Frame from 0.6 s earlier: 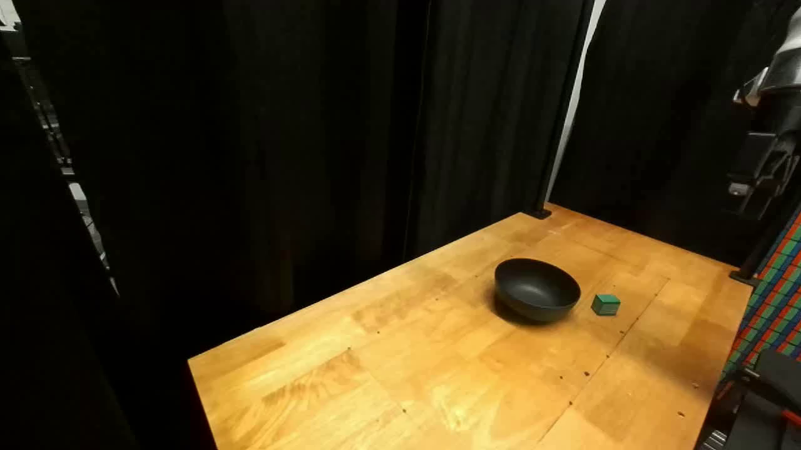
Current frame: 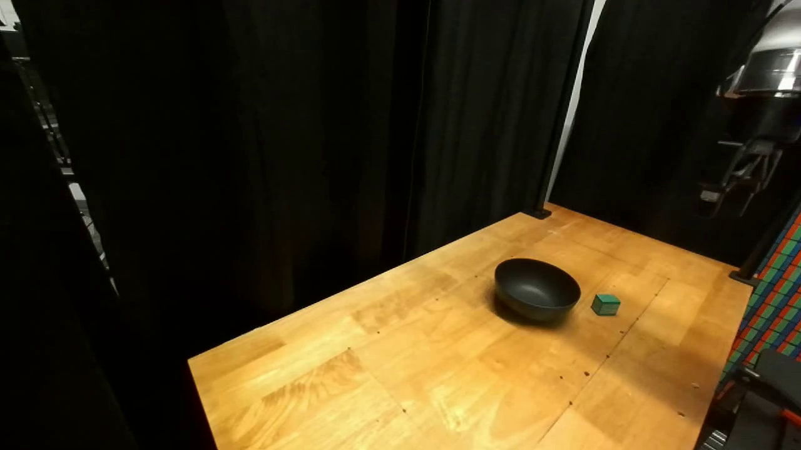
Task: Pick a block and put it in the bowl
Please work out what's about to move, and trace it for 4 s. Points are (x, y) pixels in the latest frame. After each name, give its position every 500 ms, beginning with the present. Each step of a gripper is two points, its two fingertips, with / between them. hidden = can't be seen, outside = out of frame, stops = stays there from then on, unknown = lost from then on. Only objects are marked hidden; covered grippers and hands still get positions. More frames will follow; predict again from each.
green block: (606, 305) (606, 305) (606, 305) (606, 305) (606, 305) (608, 294) (609, 273) (591, 253) (554, 283)
gripper: (731, 215)/(704, 218) (673, 232)/(637, 252) (676, 264)/(634, 285) (657, 291)/(613, 302) (642, 307)/(597, 312) (619, 308)/(598, 310) (624, 276)/(602, 277) (599, 252)/(577, 251) (583, 268)/(547, 270)

